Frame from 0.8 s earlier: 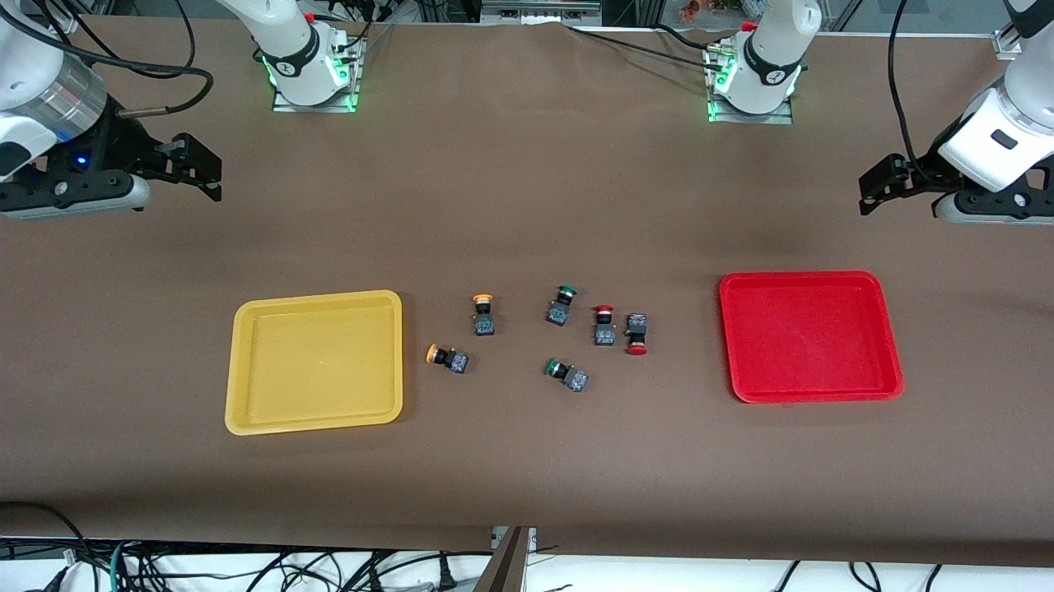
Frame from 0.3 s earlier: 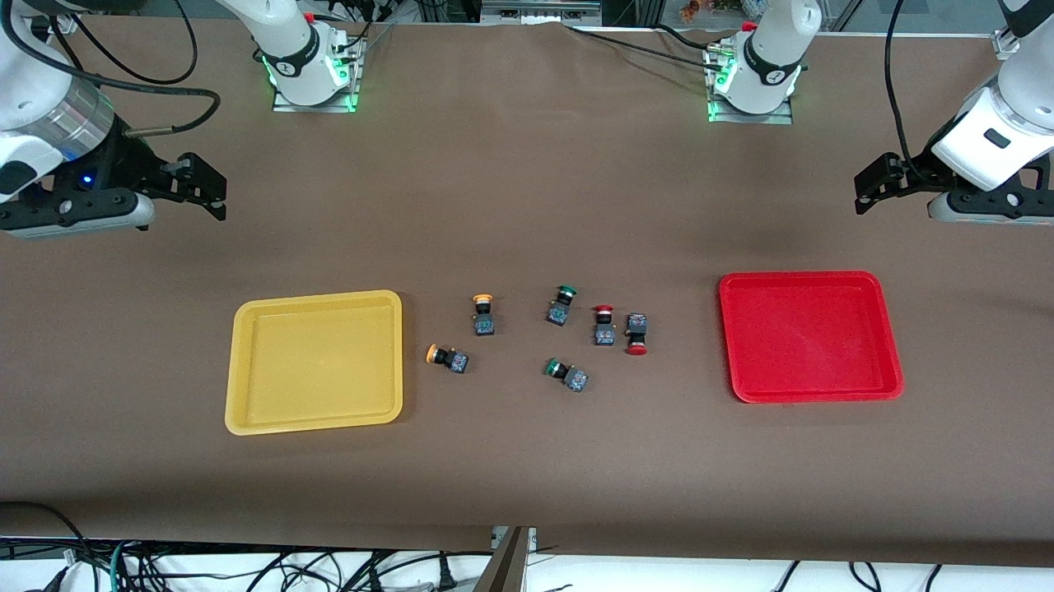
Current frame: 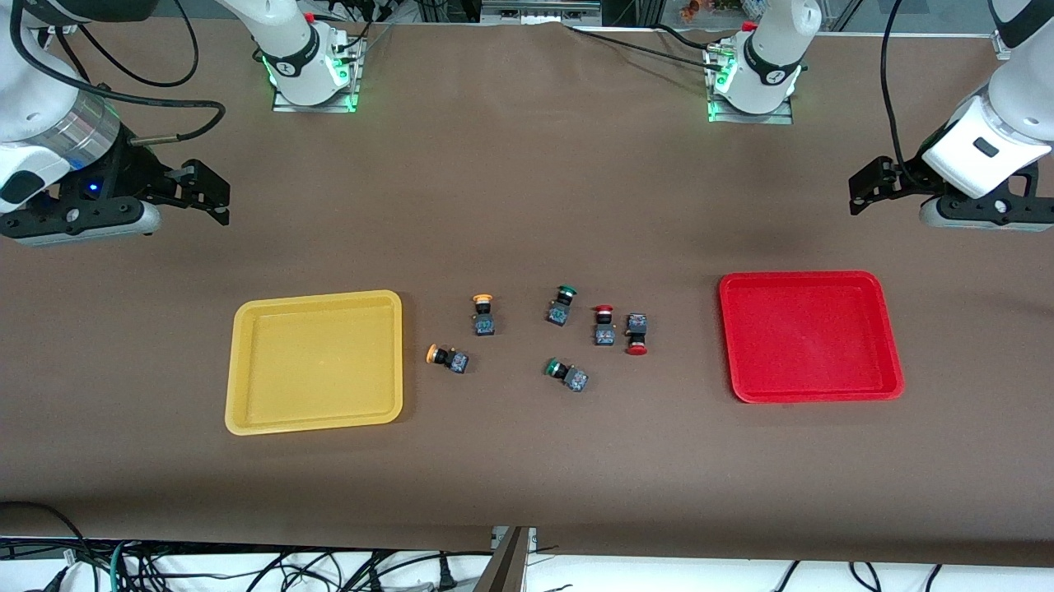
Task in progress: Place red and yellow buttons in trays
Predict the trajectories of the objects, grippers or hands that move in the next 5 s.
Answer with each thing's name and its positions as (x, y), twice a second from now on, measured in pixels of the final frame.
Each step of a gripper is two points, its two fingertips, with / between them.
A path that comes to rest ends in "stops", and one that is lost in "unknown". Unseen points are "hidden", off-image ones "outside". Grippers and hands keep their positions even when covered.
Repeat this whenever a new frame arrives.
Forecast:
yellow push button: (446, 357) (446, 357) (446, 357) hidden hidden hidden hidden hidden hidden hidden (305, 378)
red push button: (636, 334) (636, 334) (636, 334) hidden hidden hidden hidden hidden hidden (784, 332) (784, 332)
robot's left gripper: (853, 209)/(916, 212) (795, 233)/(853, 240) (696, 303)/(747, 310) (630, 326)/(674, 336) (616, 328)/(656, 337) (626, 328)/(645, 332) (749, 325)/(770, 327) (767, 327)/(794, 331) (707, 328)/(753, 340) (604, 329)/(647, 340) (582, 332)/(624, 341)
robot's right gripper: (152, 230)/(222, 221) (199, 262)/(263, 251) (302, 304)/(355, 287) (397, 356)/(438, 330) (429, 367)/(466, 342) (435, 370)/(466, 348) (429, 365)/(446, 353) (315, 387)/(333, 373) (301, 383)/(330, 364) (375, 352)/(408, 342) (462, 318)/(496, 317)

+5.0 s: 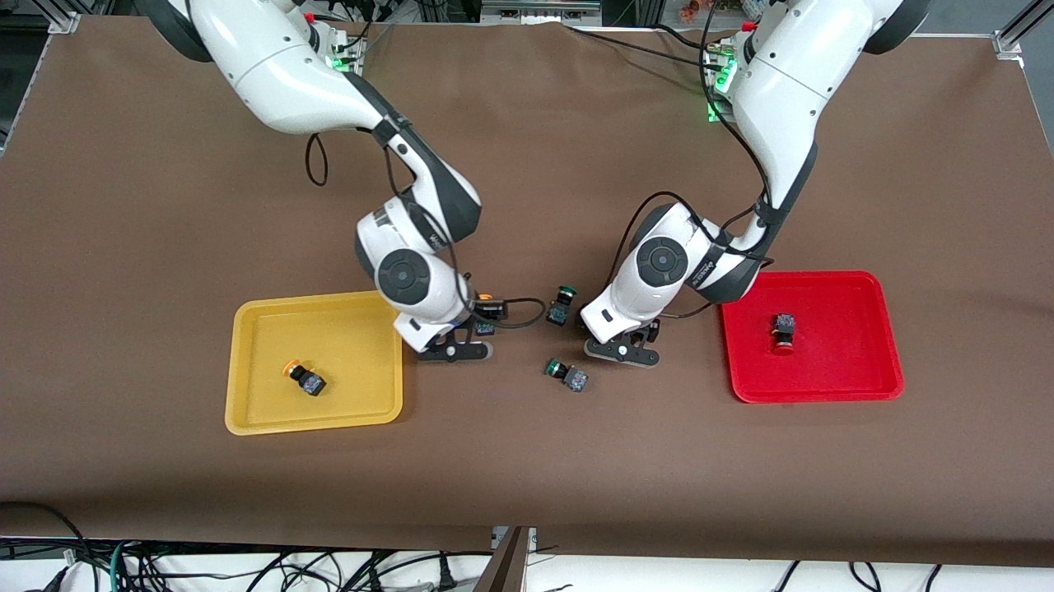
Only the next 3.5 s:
yellow push button: (483, 314) (483, 314) hidden hidden hidden hidden (354, 355) (354, 355)
robot's left gripper: (582, 332)/(624, 341) (573, 329)/(615, 334) (591, 336)/(610, 339) (705, 338)/(726, 342) (809, 334)/(829, 340) (792, 333)/(819, 342) (809, 336)/(861, 352) (893, 243)/(964, 255)
robot's right gripper: (462, 318)/(496, 317) (466, 317)/(498, 318) (470, 315)/(502, 316) (477, 316)/(495, 316) (429, 328)/(449, 326) (345, 356)/(367, 350) (317, 365)/(362, 355) (273, 314)/(330, 306)

